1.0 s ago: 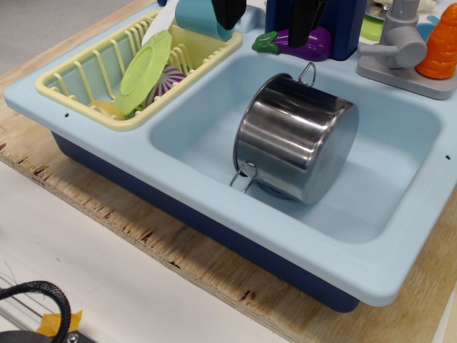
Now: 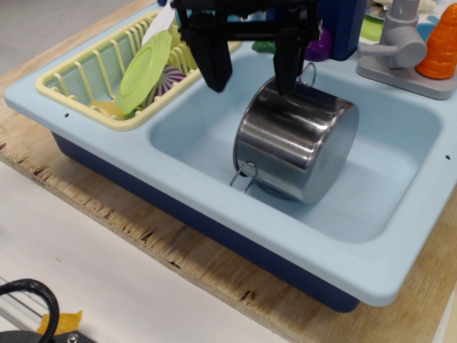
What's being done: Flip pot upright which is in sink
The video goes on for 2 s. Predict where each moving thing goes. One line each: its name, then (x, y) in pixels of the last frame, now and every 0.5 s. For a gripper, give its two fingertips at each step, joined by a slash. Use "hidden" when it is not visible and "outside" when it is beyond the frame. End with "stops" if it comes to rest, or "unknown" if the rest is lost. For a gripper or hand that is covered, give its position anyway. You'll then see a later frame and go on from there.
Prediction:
stainless steel pot: (295, 138) (301, 141) (311, 146) (318, 133) (281, 138)
black robot gripper: (219, 91)/(284, 94) (244, 112)/(306, 107) (276, 125)/(338, 118) (338, 119)/(360, 120) (334, 116)/(341, 114)

